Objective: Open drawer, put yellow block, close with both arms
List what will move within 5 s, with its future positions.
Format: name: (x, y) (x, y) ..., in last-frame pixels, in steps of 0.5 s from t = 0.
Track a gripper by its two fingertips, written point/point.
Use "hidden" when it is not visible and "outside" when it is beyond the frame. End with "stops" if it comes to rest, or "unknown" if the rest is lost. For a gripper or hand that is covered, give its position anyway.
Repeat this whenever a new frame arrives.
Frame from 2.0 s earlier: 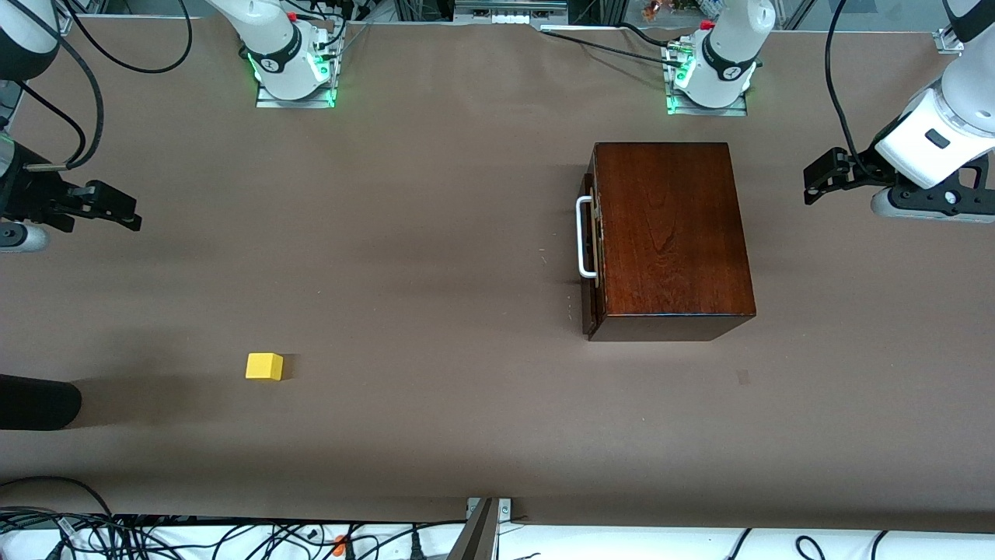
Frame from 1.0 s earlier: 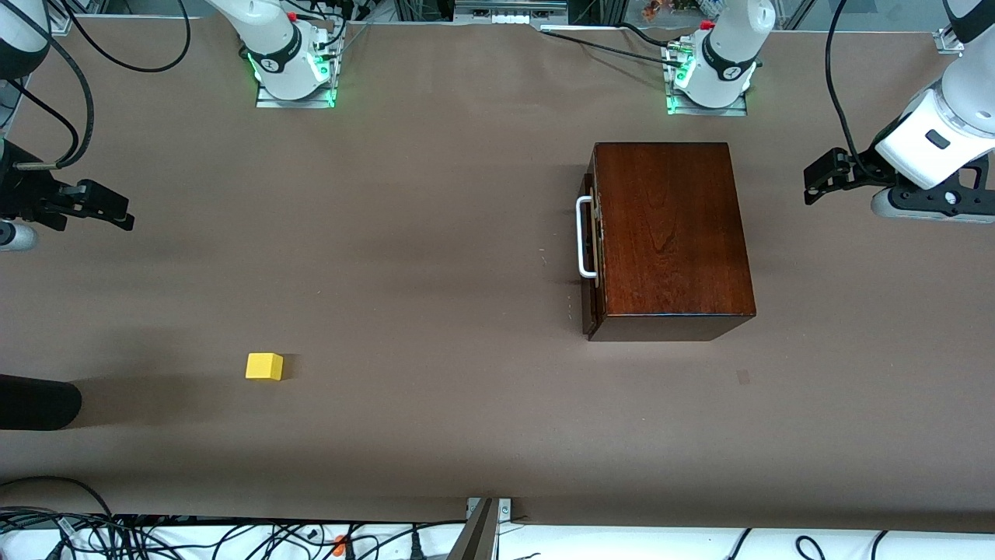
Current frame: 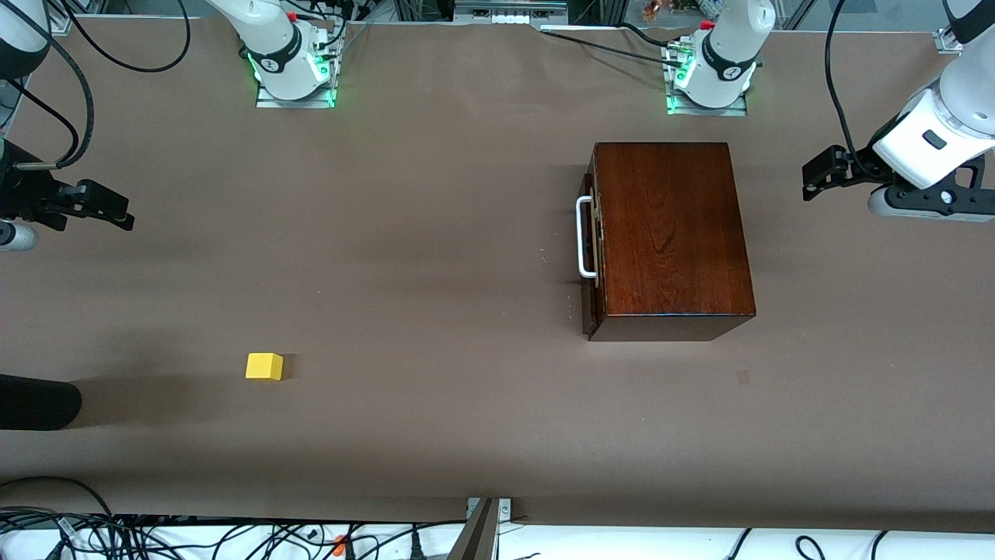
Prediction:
wooden drawer with white handle: (656, 238) (656, 238) (656, 238) (656, 238) (656, 238) (656, 238) (656, 238) (656, 238) (650, 238) (635, 238) (622, 238)
robot's left gripper: (807, 195)/(871, 199) (790, 191)/(850, 196) (709, 211)/(765, 222) (587, 216)/(640, 225) (538, 224)/(585, 227) (540, 233)/(583, 234) (546, 238)/(588, 239) (547, 239)/(587, 240) (539, 243)/(579, 244) (518, 245)/(560, 246) (502, 242)/(544, 243)
robot's right gripper: (67, 224)/(128, 224) (67, 224)/(128, 224) (67, 225)/(129, 224) (74, 227)/(136, 226) (87, 232)/(147, 230) stops

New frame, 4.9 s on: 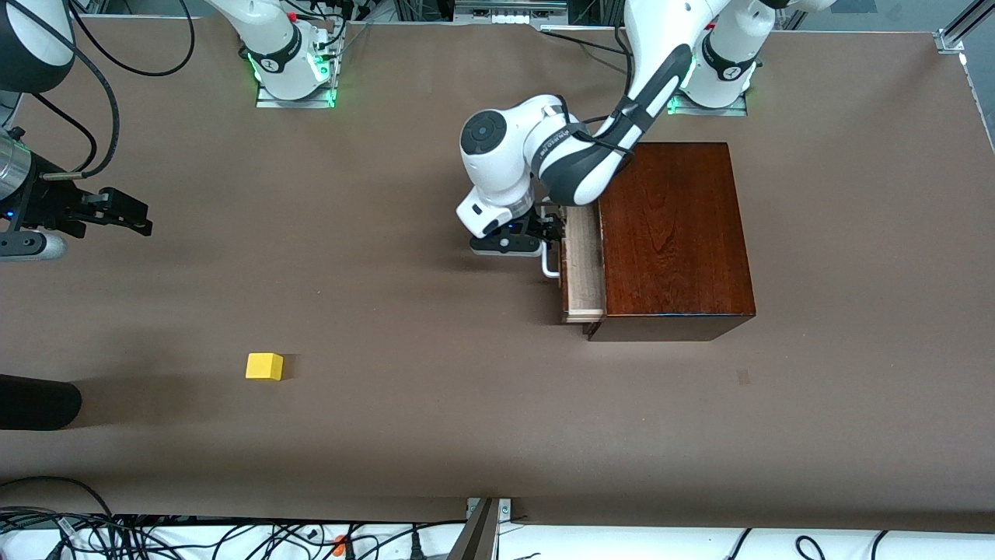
yellow block: (264, 366) (264, 366) (264, 366) (264, 366) (264, 366) (264, 366) (264, 366) (264, 366) (264, 366) (249, 349) (221, 317)
wooden drawer with white handle: (623, 238) (611, 238) stops
robot's left gripper: (505, 243)/(547, 244) (493, 241)/(535, 243) (486, 240)/(528, 243) (485, 240)/(527, 242) (491, 231)/(532, 232) (508, 221)/(555, 223) (610, 232)/(669, 240) (712, 219)/(774, 234) (782, 214)/(845, 224) (777, 204)/(838, 212) (791, 205)/(851, 211)
robot's right gripper: (86, 232)/(147, 230) (86, 232)/(146, 230) (86, 232)/(146, 230) (81, 236)/(143, 234) (92, 254)/(153, 252) (143, 293)/(202, 288) (177, 354)/(230, 350) (220, 381)/(265, 380) (240, 380)/(281, 380) (254, 370)/(281, 371) (224, 351)/(251, 351)

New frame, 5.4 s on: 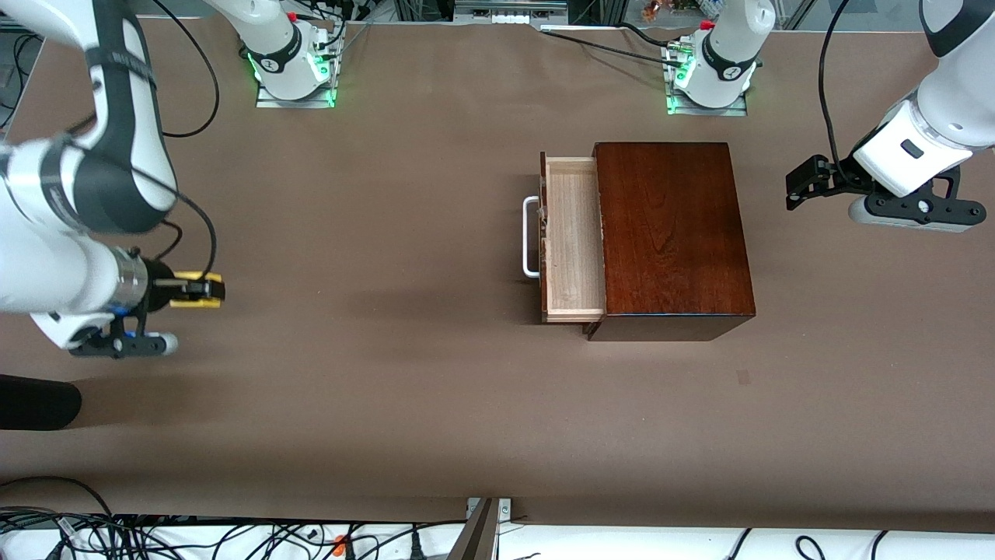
yellow block: (196, 289) (319, 254) (442, 218) (537, 197) (560, 214) (567, 228) stops
robot's left gripper: (790, 204)/(851, 210) (789, 204)/(850, 210) (788, 203)/(849, 210) (788, 203)/(849, 210) (788, 203)/(849, 210) (788, 203)/(849, 210) (788, 203)/(849, 210) (785, 202)/(847, 210) (770, 190)/(831, 199) (667, 172)/(718, 197) (569, 187)/(600, 230)
robot's right gripper: (190, 292)/(220, 292) (292, 230)/(321, 243) (428, 205)/(443, 231) (532, 188)/(538, 214) (567, 206)/(570, 231) (567, 216)/(569, 240) (558, 214)/(561, 253) (525, 195)/(530, 243) (377, 190)/(413, 231) (209, 182)/(258, 205) (113, 194)/(169, 198)

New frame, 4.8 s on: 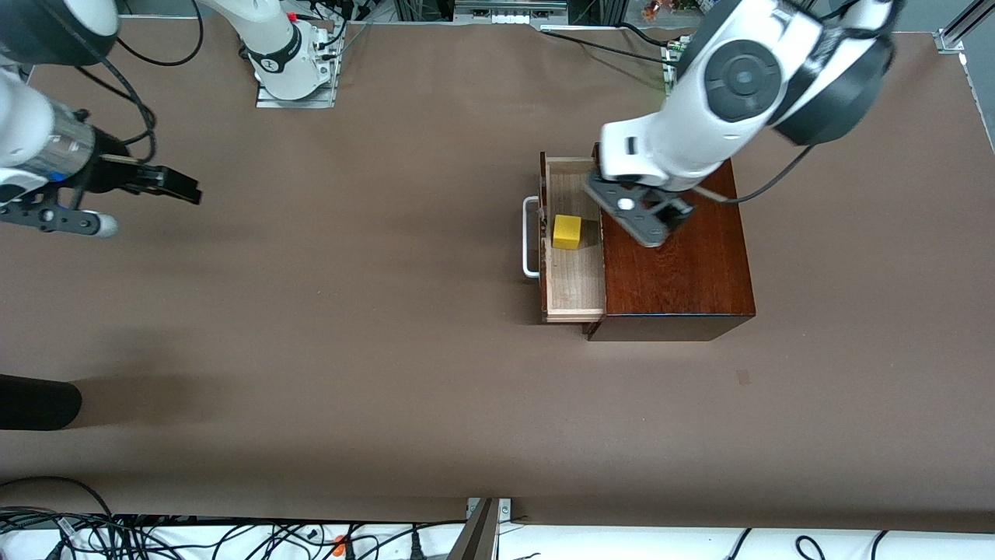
wooden drawer with white handle: (603, 238) (603, 238) (603, 238) (603, 238) (607, 238) (617, 238) (630, 238) (650, 238) stops
robot's left gripper: (610, 182)/(650, 220) (517, 187)/(534, 233) (507, 199)/(505, 244) (515, 205)/(509, 247) (528, 210)/(522, 251) (537, 211)/(530, 252) (550, 210)/(545, 253) (570, 214)/(568, 257) (577, 217)/(576, 260) (582, 208)/(587, 256) (666, 226)/(687, 277)
robot's right gripper: (141, 189)/(195, 198) (94, 194)/(152, 196) stops

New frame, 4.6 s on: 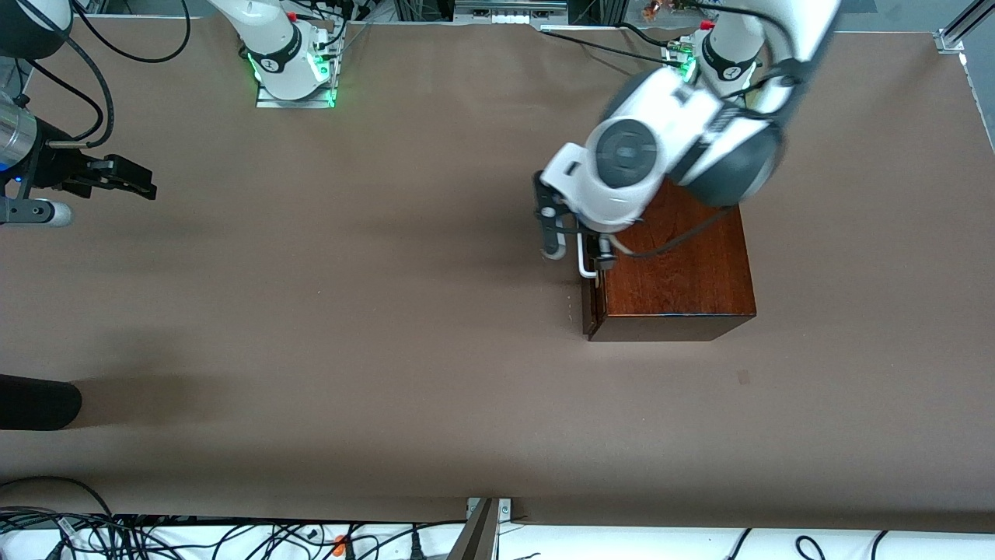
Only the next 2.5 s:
robot's left gripper: (589, 206)/(597, 255) (683, 228)/(707, 278) (731, 215)/(768, 260) (790, 203)/(852, 225) (802, 209)/(865, 209) (798, 204)/(860, 204)

